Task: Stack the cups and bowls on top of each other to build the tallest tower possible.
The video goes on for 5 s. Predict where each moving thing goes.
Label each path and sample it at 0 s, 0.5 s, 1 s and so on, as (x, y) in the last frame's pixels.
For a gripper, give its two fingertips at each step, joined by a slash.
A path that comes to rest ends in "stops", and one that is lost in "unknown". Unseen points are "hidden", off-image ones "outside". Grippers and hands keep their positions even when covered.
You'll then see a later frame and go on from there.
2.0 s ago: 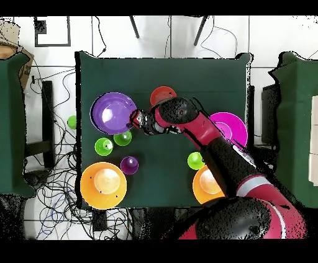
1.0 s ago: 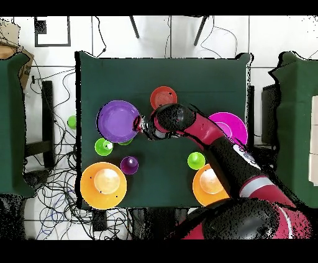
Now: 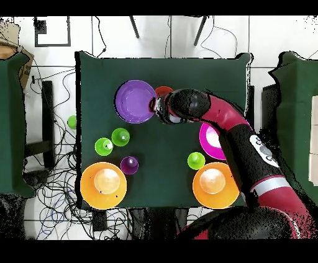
purple bowl: (136, 102) (138, 100) (141, 97) (145, 95) (150, 94) (155, 94) (158, 95) (158, 96) (156, 96) (154, 98) (153, 99)
gripper: (155, 109)/(155, 109) (157, 107)/(157, 107) (160, 105)/(160, 105) (164, 103)/(164, 103) (168, 102)/(168, 102) (176, 102)/(176, 102) (176, 103)/(176, 103) (175, 105)/(175, 105) (173, 105)/(173, 105) (171, 107)/(171, 107) (171, 109)/(171, 109)

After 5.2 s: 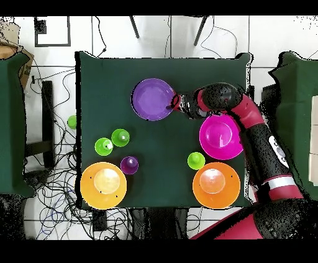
purple bowl: (153, 99) (155, 99) (160, 95) (163, 94) (165, 94) (165, 94) (166, 95) (166, 96) (165, 98) (165, 97) (164, 95)
gripper: (170, 109)/(170, 109) (170, 107)/(170, 107) (175, 103)/(175, 103) (180, 101)/(180, 101) (183, 100)/(183, 100) (183, 100)/(183, 100) (183, 101)/(183, 101) (184, 101)/(184, 101) (180, 100)/(187, 102) stops

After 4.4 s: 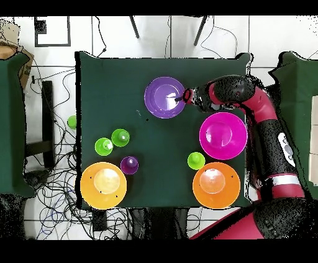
purple bowl: (165, 97) (164, 95) (162, 93) (158, 95) (155, 98) (156, 98) (156, 98) (159, 97) (163, 97) (166, 99) (162, 107)
gripper: (179, 99)/(186, 101) (179, 99)/(186, 101) (181, 101)/(181, 101) (175, 103)/(175, 103) (173, 106)/(173, 106) (174, 106)/(174, 106) (174, 106)/(174, 106) (177, 105)/(177, 105) (180, 105)/(180, 105) (184, 107)/(184, 107) (181, 113)/(181, 113)

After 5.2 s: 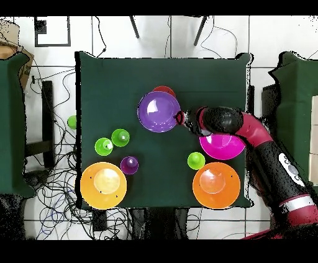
purple bowl: (159, 112) (151, 127) (146, 131) (140, 133) (138, 123) (141, 110) (151, 99) (163, 90) (165, 92) (165, 94) (165, 98)
green cup: (120, 138) (120, 138) (117, 136) (112, 133) (105, 127) (104, 127) (105, 126) stops
gripper: (177, 118)/(177, 118) (169, 134)/(169, 134) (162, 141)/(162, 141) (155, 143)/(155, 143) (153, 135)/(153, 135) (158, 121)/(158, 121) (169, 110)/(169, 110) (180, 102)/(180, 102) (181, 104)/(181, 104) (181, 106)/(181, 106) (182, 110)/(182, 110)

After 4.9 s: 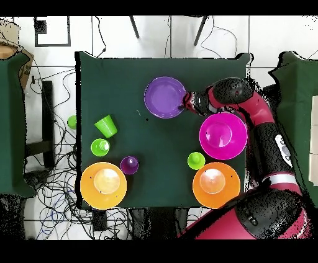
gripper: (182, 108)/(182, 108) (181, 113)/(181, 113) (176, 111)/(183, 115) (175, 112)/(181, 116) (177, 111)/(184, 115) (194, 114)/(202, 118) (205, 119)/(213, 123) (193, 127)/(201, 130) (184, 139)/(193, 142) (195, 137)/(203, 140) (201, 127)/(210, 130)

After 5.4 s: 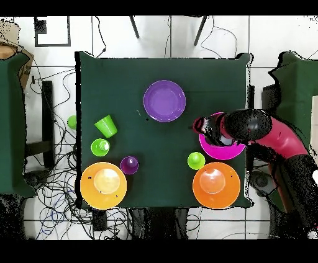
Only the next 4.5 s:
gripper: (194, 128)/(202, 132) (190, 136)/(199, 139) (190, 135)/(198, 138) (192, 124)/(201, 127) (194, 119)/(203, 121) (191, 125)/(201, 127) (186, 132)/(196, 134) (180, 134)/(190, 136) (179, 137)/(188, 138) (183, 142)/(193, 144)

